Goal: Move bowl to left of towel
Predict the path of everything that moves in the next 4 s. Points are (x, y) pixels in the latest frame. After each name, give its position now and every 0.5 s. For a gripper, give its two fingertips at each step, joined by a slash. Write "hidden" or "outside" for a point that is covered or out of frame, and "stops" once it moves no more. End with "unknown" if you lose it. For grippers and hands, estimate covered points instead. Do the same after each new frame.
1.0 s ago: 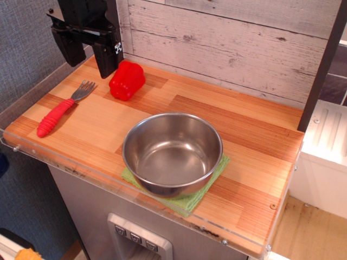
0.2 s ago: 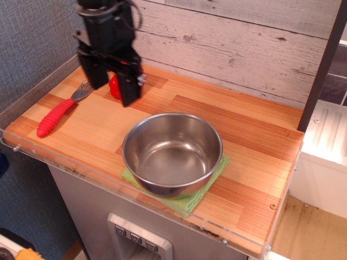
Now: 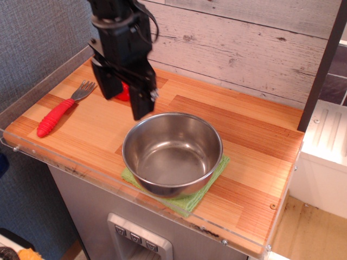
steel bowl: (172, 155) (173, 155) (175, 157) (177, 156) (136, 105) (105, 117) (96, 119) stops
black robot gripper: (112, 97)/(139, 118) (122, 127)/(147, 147) (130, 141)/(143, 153) (134, 135)/(143, 145) (87, 90)/(95, 98) (64, 108)/(71, 114) (56, 112)/(64, 117) (48, 89)/(73, 98) (49, 75)/(79, 87)

